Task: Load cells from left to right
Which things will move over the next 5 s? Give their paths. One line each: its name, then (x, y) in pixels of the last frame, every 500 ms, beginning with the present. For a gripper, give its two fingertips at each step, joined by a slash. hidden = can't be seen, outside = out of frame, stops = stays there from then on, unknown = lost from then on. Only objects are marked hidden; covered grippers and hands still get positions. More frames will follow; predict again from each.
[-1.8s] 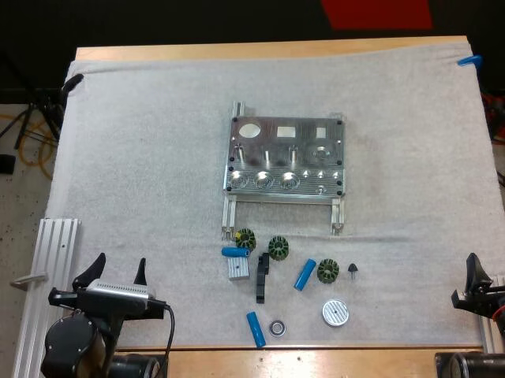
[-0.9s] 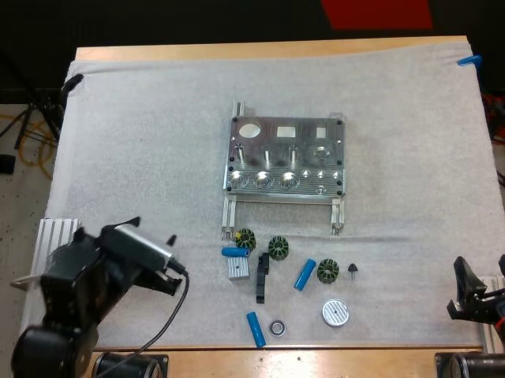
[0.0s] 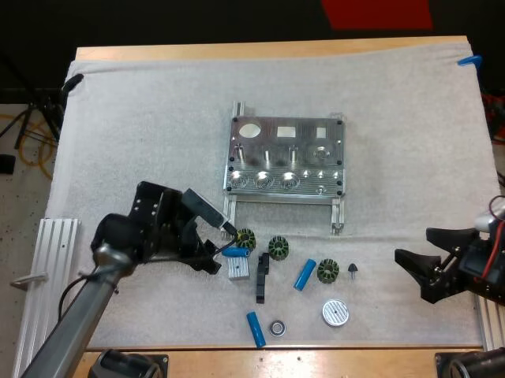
blue battery cell: (235, 252) (235, 252) (235, 252) (239, 250) (244, 247) (250, 244) (259, 240) (270, 231) (278, 224) (281, 225) (280, 228)
green motor stator with yellow mark: (245, 240) (245, 240) (245, 240) (253, 236) (261, 232) (265, 229) stops
dark grey bracket with holes: (263, 277) (263, 277) (263, 277) (269, 280) (274, 283) stops
robot's left gripper: (199, 227)/(224, 241) (203, 214)/(224, 231) (226, 224)/(241, 247) (250, 230)/(258, 245) (253, 234)/(260, 248) (256, 233)/(260, 243) (253, 230)/(258, 241) (254, 236)/(259, 249) (266, 221)/(271, 234) (269, 224)/(274, 238) (268, 229)/(273, 242)
robot's right gripper: (397, 256)/(425, 227) (392, 260)/(420, 230) (391, 259)/(420, 231) (393, 258)/(423, 230) (393, 257)/(423, 230) (394, 256)/(425, 229) (386, 249)/(415, 225) (340, 233)/(348, 215) (307, 237)/(304, 224) (288, 232)/(285, 218) (286, 225)/(285, 215)

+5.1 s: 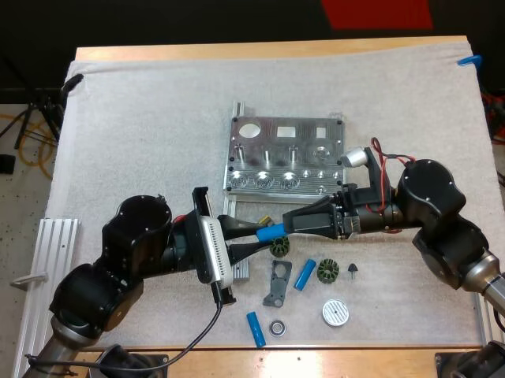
blue battery cell: (279, 229) (279, 225) (287, 194) (305, 161) (317, 148) (316, 150) hidden hidden hidden (307, 167) (306, 168)
robot's left gripper: (268, 229)/(273, 242) (267, 219)/(274, 241) (220, 188)/(252, 233) (210, 204)/(243, 242) (209, 215)/(241, 251) stops
robot's right gripper: (286, 223)/(285, 217) (286, 221)/(285, 215) (301, 187)/(302, 181) (302, 146)/(309, 141) (317, 137)/(325, 130) (309, 144)/(317, 137) (307, 160)/(314, 152) (304, 158)/(311, 150) (301, 162)/(308, 155) stops

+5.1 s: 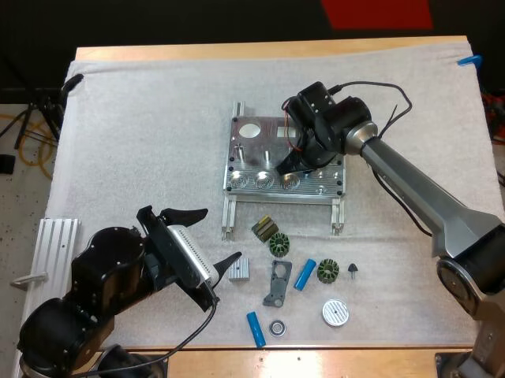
robot's left gripper: (209, 215)/(241, 251) (209, 215)/(241, 251) (208, 214)/(241, 251) (215, 244)/(241, 285) (230, 258)/(240, 303) (269, 303)/(258, 336) (274, 298)/(264, 327) (272, 301)/(261, 330) (267, 305)/(256, 334) (272, 302)/(261, 331) (269, 306)/(262, 324)
robot's right gripper: (300, 164)/(307, 156) (285, 156)/(309, 131) (301, 134)/(330, 105) (347, 188)/(379, 158) (373, 253)/(401, 221) (382, 283)/(407, 247) stops

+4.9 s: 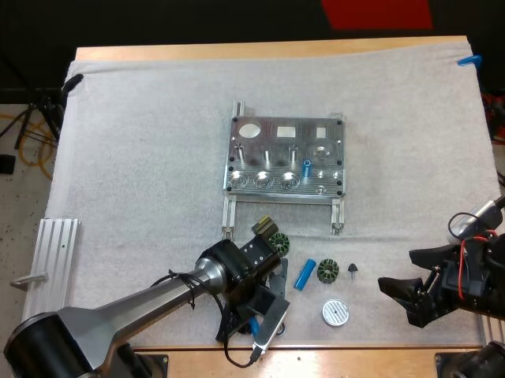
blue battery cell: (256, 329) (264, 328) (275, 311) (275, 280) (264, 247) (274, 232) (275, 235) (275, 236) (276, 221) hidden hidden
small ball bearing: (277, 328) (280, 323) (283, 317) (285, 313) stops
robot's left gripper: (270, 303)/(261, 328) (267, 310)/(263, 321) (271, 298)/(270, 310) (270, 271)/(271, 283) (246, 239)/(251, 252) (261, 226)/(266, 239) (264, 229)/(269, 242) (262, 232)/(267, 245) (249, 207)/(270, 244) (208, 203)/(240, 234) (207, 203)/(240, 233)
robot's right gripper: (382, 284)/(407, 248) (382, 282)/(408, 247) (376, 268)/(403, 235) (355, 250)/(383, 222) (311, 244)/(326, 219) (287, 239)/(297, 218) (274, 239)/(280, 223) (276, 233)/(279, 226) (278, 219)/(283, 212) (304, 183)/(313, 175) (319, 157)/(327, 150)

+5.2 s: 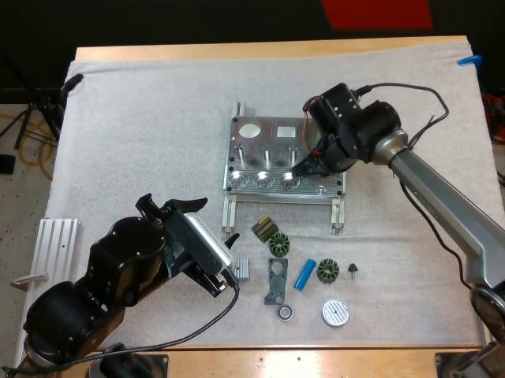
robot's right gripper: (320, 163)/(328, 155) (318, 167)/(326, 159) (319, 166)/(326, 158) (323, 173)/(331, 166) (322, 172)/(329, 165) (317, 156)/(325, 149) (321, 156)/(329, 148) (317, 162)/(326, 155) stops

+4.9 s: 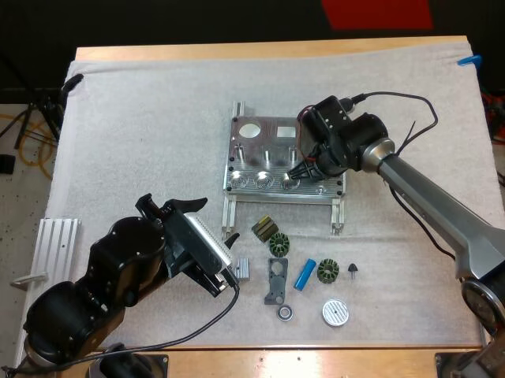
robot's left gripper: (207, 203)/(240, 233) (207, 203)/(240, 233) (207, 203)/(240, 233) (207, 203)/(240, 233) (207, 203)/(240, 233) (207, 203)/(240, 233) (221, 213)/(250, 246) (275, 248)/(300, 282) (304, 261)/(332, 284) (312, 271)/(331, 287) (309, 278)/(328, 293)
robot's right gripper: (319, 165)/(328, 158) (318, 162)/(326, 156) (316, 164)/(325, 158) (316, 166)/(325, 159) (309, 174)/(331, 157) (314, 159)/(338, 140) (355, 191)/(382, 170) (404, 272)/(430, 246) (414, 283)/(440, 256) stops

